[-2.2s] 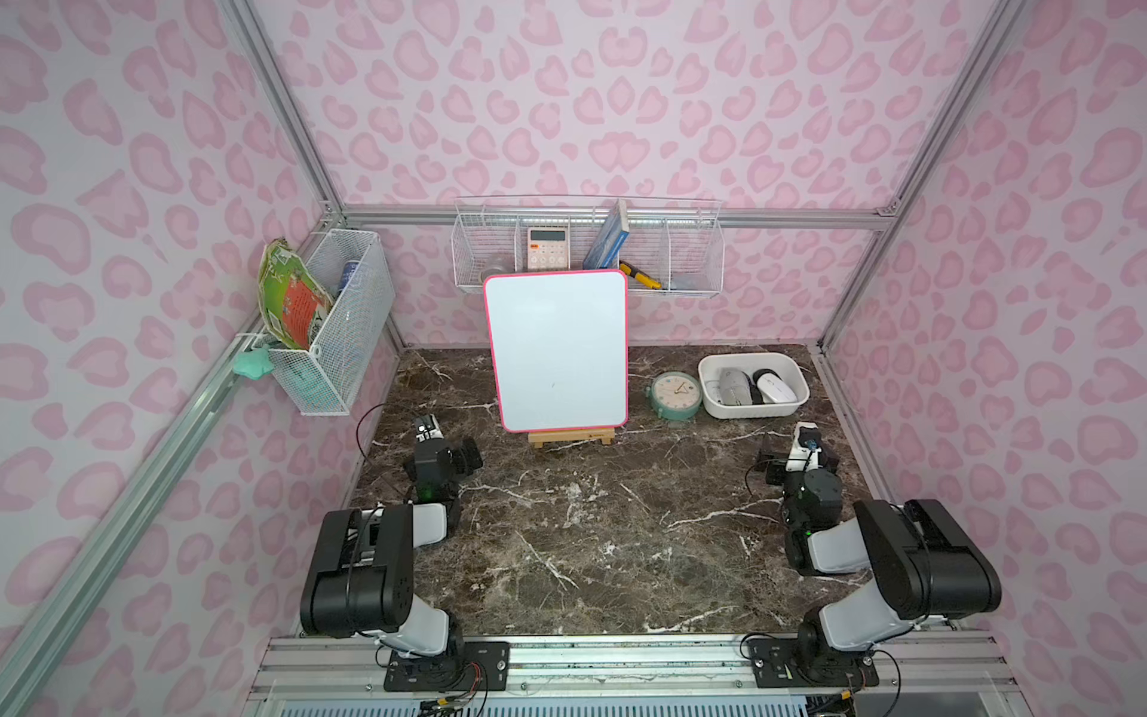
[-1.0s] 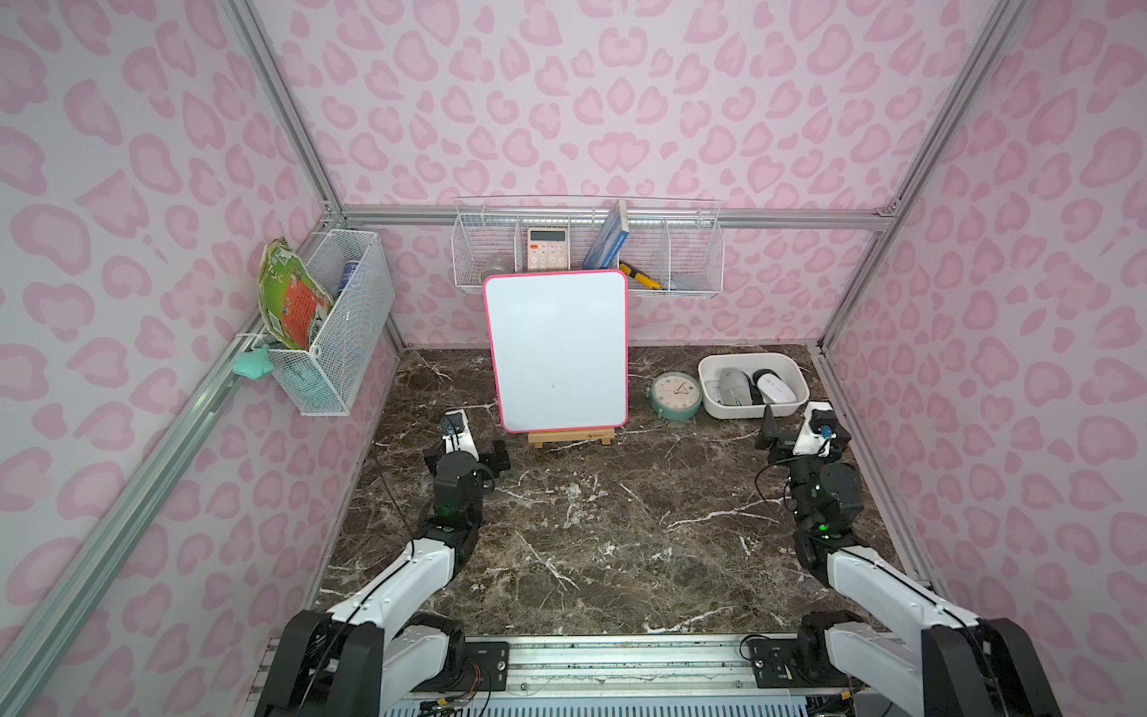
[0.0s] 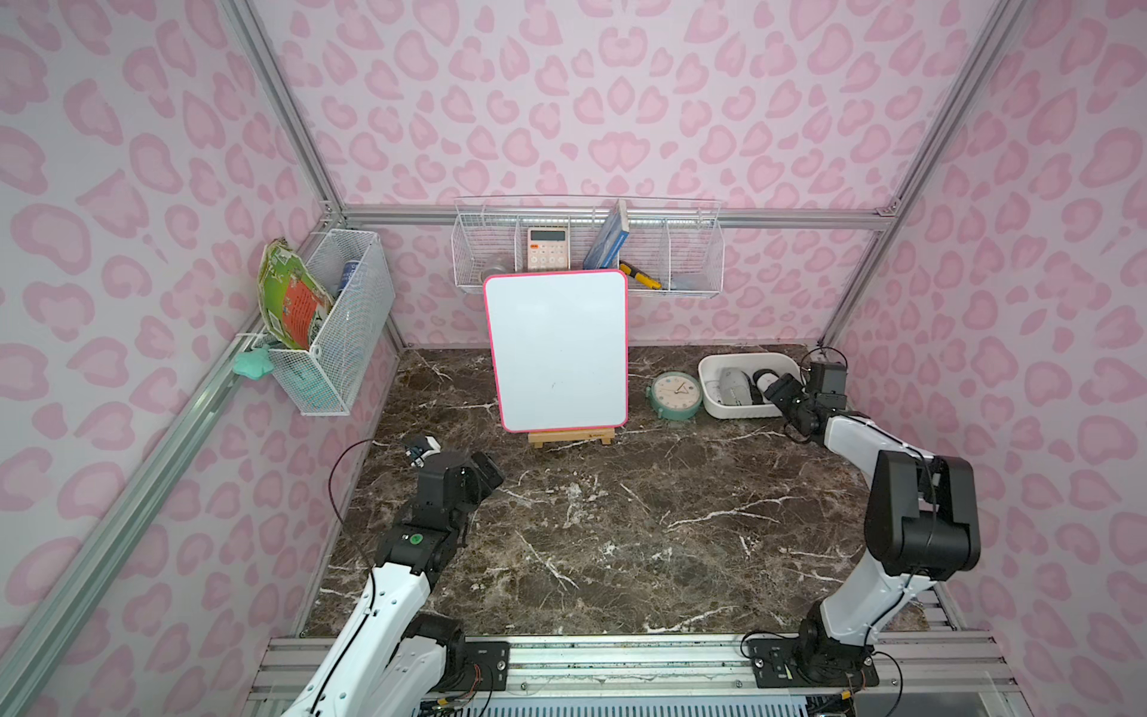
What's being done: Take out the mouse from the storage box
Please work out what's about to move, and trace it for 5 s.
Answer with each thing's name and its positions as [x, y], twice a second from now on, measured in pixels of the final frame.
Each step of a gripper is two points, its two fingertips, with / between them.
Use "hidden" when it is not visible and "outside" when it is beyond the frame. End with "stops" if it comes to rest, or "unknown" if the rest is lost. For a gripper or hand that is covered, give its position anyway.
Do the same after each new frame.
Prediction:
white storage box: [753, 384] [748, 381] [747, 390] [745, 425] [728, 457] [709, 468] [710, 468] [699, 477] [668, 494] [648, 494] [634, 488]
grey mouse: [733, 387] [733, 389] [736, 403] [739, 442] [723, 475] [703, 486] [701, 486] [683, 492] [645, 503] [624, 502] [611, 495]
white mouse: [774, 387] [771, 384] [769, 389] [767, 418] [750, 448] [731, 459] [731, 460] [719, 473] [693, 500] [675, 504] [661, 499]
black mouse: hidden hidden [729, 390] [723, 427] [706, 459] [686, 470] [685, 470] [673, 476] [648, 488] [632, 487] [621, 482]
dark grey mouse: [769, 384] [765, 378] [760, 382] [751, 408] [732, 437] [713, 448] [713, 449] [705, 461] [687, 483] [672, 487] [660, 483]
flat black mouse: [753, 394] [753, 394] [755, 404] [754, 437] [738, 469] [719, 479] [718, 480] [703, 489] [667, 508] [646, 509] [633, 503]
small white mouse: [715, 389] [715, 393] [719, 409] [721, 449] [704, 485] [685, 497] [686, 497] [668, 500] [627, 507] [607, 505] [595, 499]
robot's left gripper: [453, 483]/[490, 455] [455, 483]/[492, 457] [456, 482]/[493, 456] [465, 479]/[501, 454] [515, 477]/[553, 461] [594, 491]/[633, 487] [639, 488]/[670, 488] [625, 485]/[642, 483] [589, 480]/[604, 478] [585, 482]/[599, 479] [577, 460]/[590, 456]
robot's right gripper: [771, 385]/[795, 410] [760, 394]/[774, 410] [766, 407]/[770, 411] [783, 438]/[785, 441] [751, 473]/[754, 477] [741, 461]/[757, 478] [749, 450]/[769, 465] [742, 453]/[766, 467] [710, 463]/[736, 473] [684, 484]/[711, 493] [659, 473]/[684, 482]

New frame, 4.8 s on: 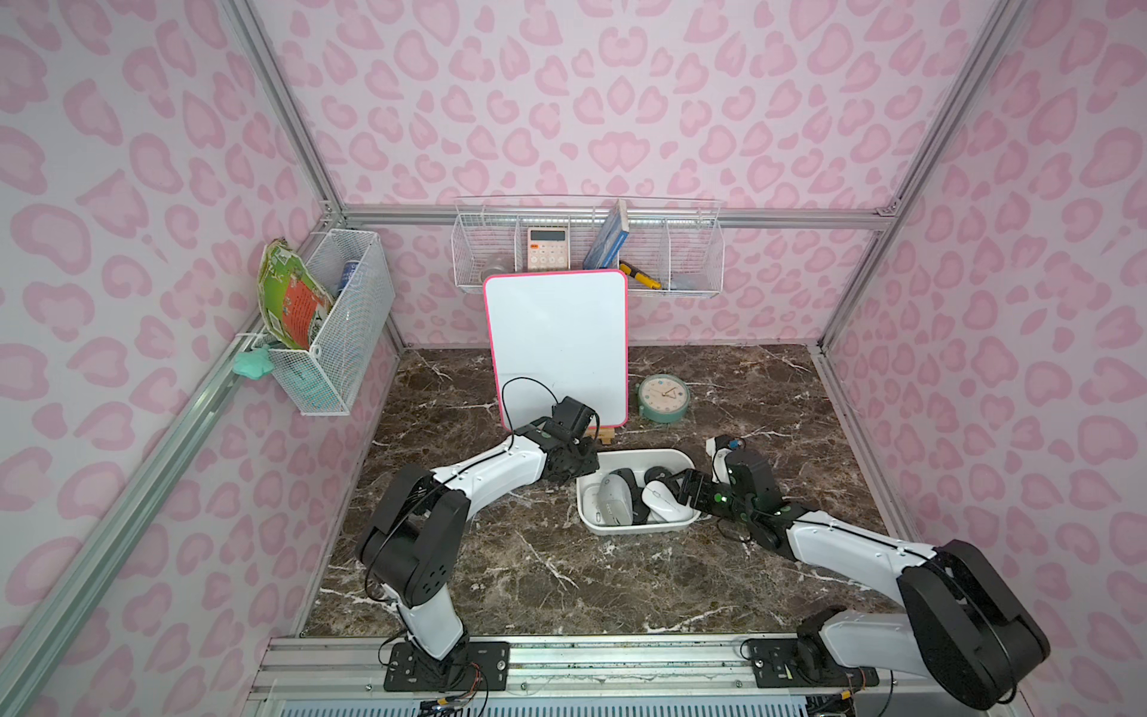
grey mouse: [615, 498] [606, 491] [607, 491] [608, 491] [607, 489] [606, 485] [590, 482] [545, 484] [524, 499] [533, 504] [540, 505]
robot's left gripper: [582, 465]/[593, 461] [569, 458]/[594, 450] [568, 481]/[609, 481] [587, 491]/[629, 489] [592, 493]/[624, 488] [598, 487]/[625, 482] [591, 473]/[620, 468] [526, 475]/[555, 466] [510, 495]/[539, 484] [521, 500]/[550, 490] [527, 503]/[559, 494]
robot's right gripper: [665, 481]/[690, 490] [657, 468]/[685, 477] [680, 472]/[713, 476] [682, 477]/[713, 480] [682, 477]/[714, 480] [682, 473]/[713, 476] [680, 470]/[712, 474] [673, 472]/[707, 473] [664, 470]/[698, 468] stops

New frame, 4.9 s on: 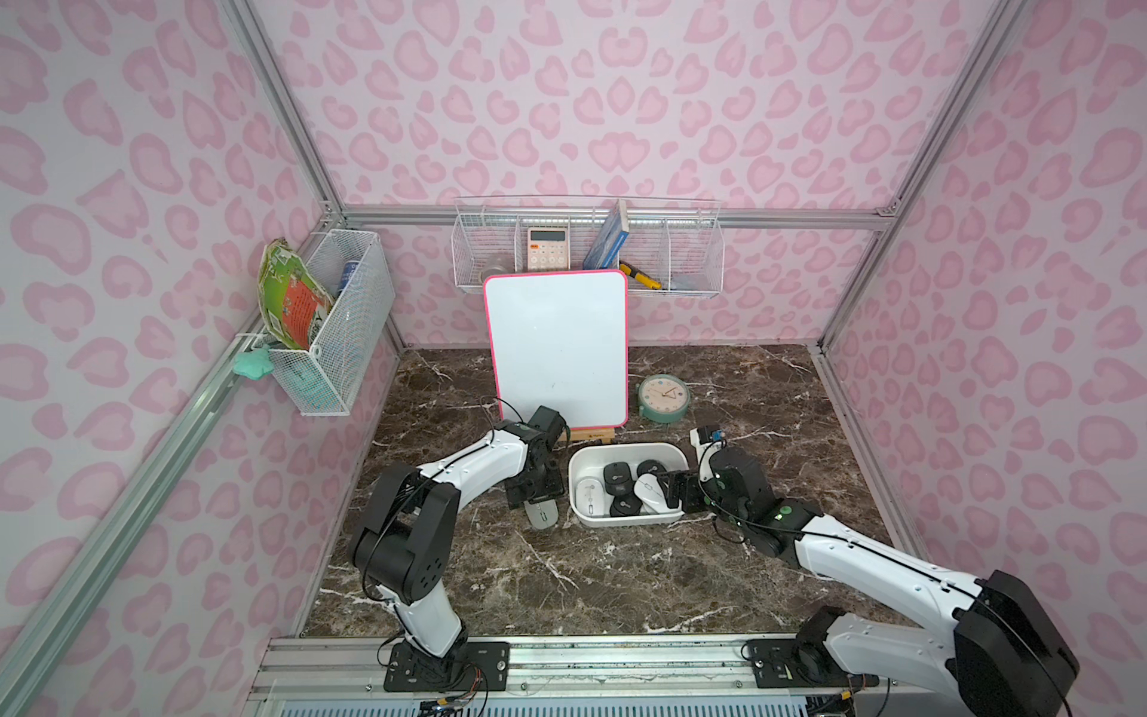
white mouse: [656, 495] [656, 495] [656, 495] [656, 495] [656, 495] [656, 495] [657, 494] [661, 490] [674, 471] [700, 460] [723, 472]
robot's left gripper: [528, 503]/[556, 495] [518, 502]/[556, 490] [494, 497]/[536, 483] [489, 496]/[533, 482] [491, 495]/[534, 480] [493, 495]/[536, 479] [499, 495]/[542, 480] stops
robot's right gripper: [658, 476]/[694, 472] [647, 476]/[682, 466] [637, 495]/[669, 478] [637, 494]/[669, 476] [637, 499]/[668, 479] [638, 491]/[667, 476] [640, 494]/[665, 481] [643, 482]/[666, 471] [654, 463]/[679, 455] [683, 442]/[709, 441] [718, 452]/[744, 457]

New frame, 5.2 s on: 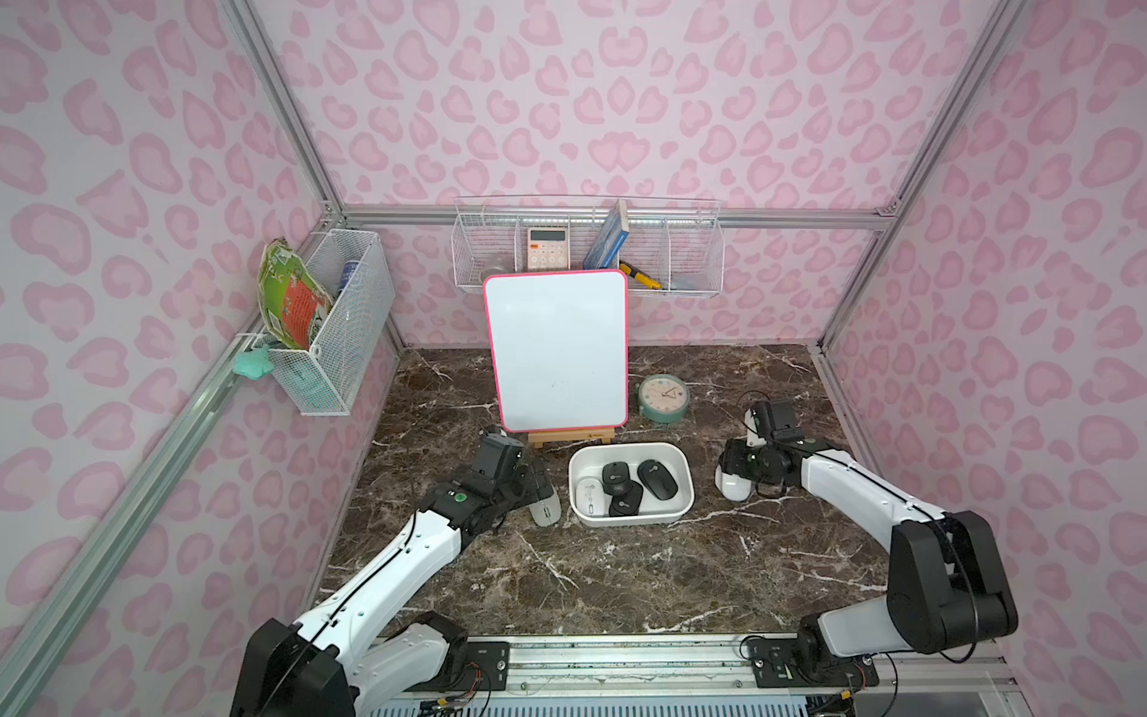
black mouse: [617, 479] [617, 479] [617, 479] [617, 479] [617, 479] [617, 479] [617, 479] [619, 479] [620, 480] [617, 485] [602, 510]
robot's left gripper: [506, 489]/[548, 474] [508, 489]/[550, 474] [509, 490]/[551, 476] [522, 481]/[565, 468] [573, 468]/[617, 464] [600, 470]/[639, 467] [603, 478]/[641, 476] [610, 482]/[644, 479] [615, 481]/[641, 479] [613, 481]/[641, 481] [598, 514]/[628, 520]
robot's right gripper: [720, 460]/[745, 466] [718, 469]/[743, 476] [715, 467]/[749, 476] [712, 451]/[747, 458] [707, 464]/[741, 467] [710, 472]/[744, 474] [708, 479]/[742, 482] stops

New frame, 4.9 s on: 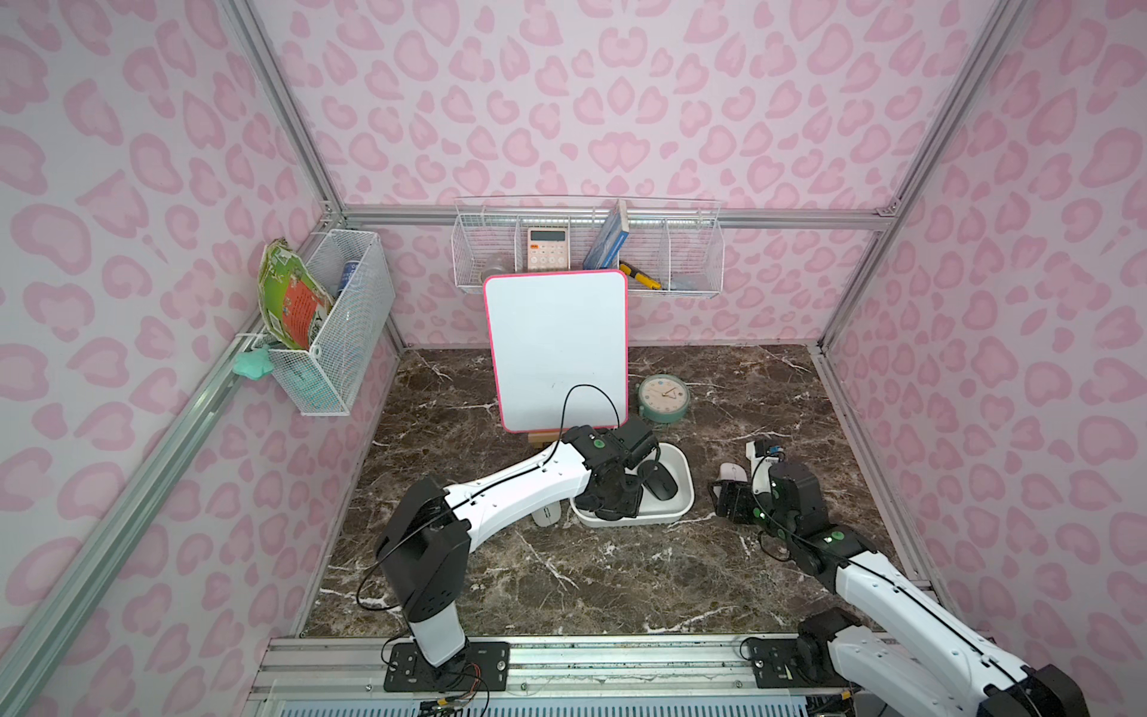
black mouse: [609, 497] [581, 549] [575, 565] [572, 577] stops
robot's left gripper: [602, 502]/[632, 506] [575, 544]/[606, 554] [555, 571]/[585, 580] [559, 576]/[588, 584] [556, 571]/[597, 582] [524, 524]/[568, 522] [491, 511]/[535, 501] stops
robot's right gripper: [708, 485]/[740, 487] [703, 483]/[734, 485] [693, 485]/[725, 485] [690, 483]/[722, 482] [689, 482]/[721, 481] [659, 483]/[691, 477] [632, 486]/[665, 474] [637, 480]/[669, 468] [637, 480]/[663, 471] stops

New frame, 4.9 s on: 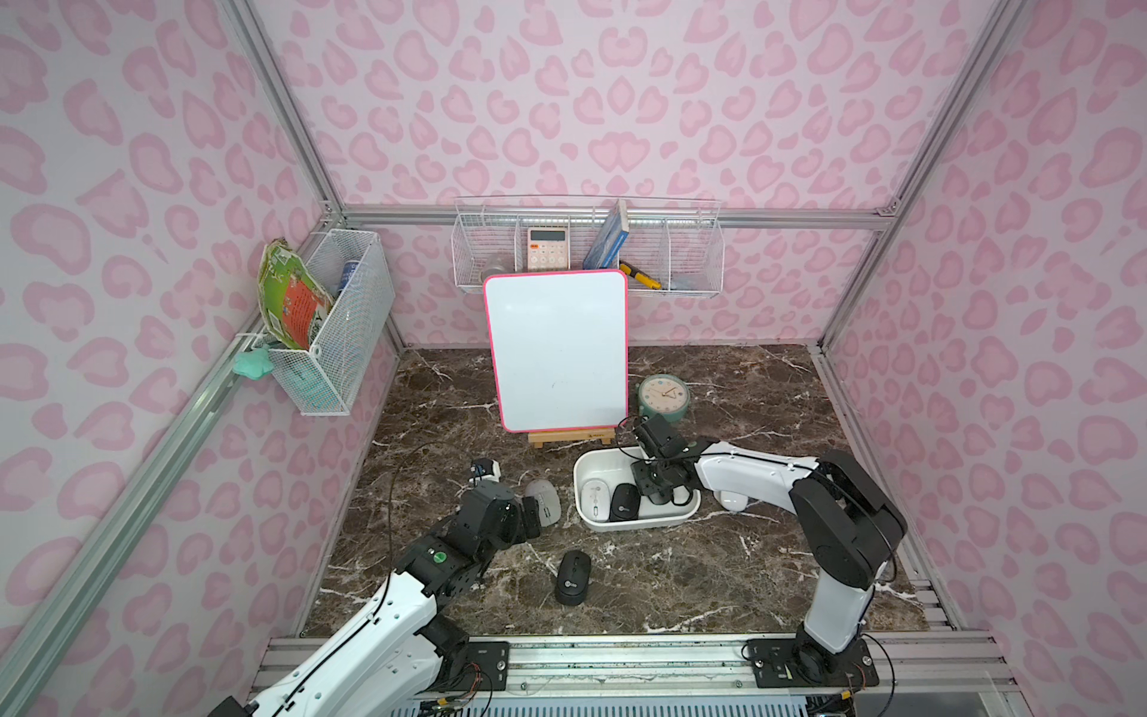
dark grey mouse: [658, 486] [670, 479] [700, 511] [724, 554] stops
robot's left gripper: [494, 511]/[538, 503] [501, 509]/[544, 501] [509, 505]/[551, 495] [516, 500]/[558, 492] [524, 498]/[565, 489] [527, 492]/[569, 485] [548, 474]/[590, 467] [605, 477]/[642, 479] [618, 496]/[652, 500] [622, 501]/[653, 505] [621, 496]/[661, 504]
robot's right gripper: [637, 479]/[659, 471] [644, 465]/[669, 456] [692, 501]/[720, 496] [708, 541]/[735, 545] [707, 547]/[734, 553] [700, 536]/[735, 545] [705, 506]/[741, 515] [707, 493]/[743, 502] [709, 491]/[744, 501] [705, 494]/[739, 503] [701, 496]/[735, 505]

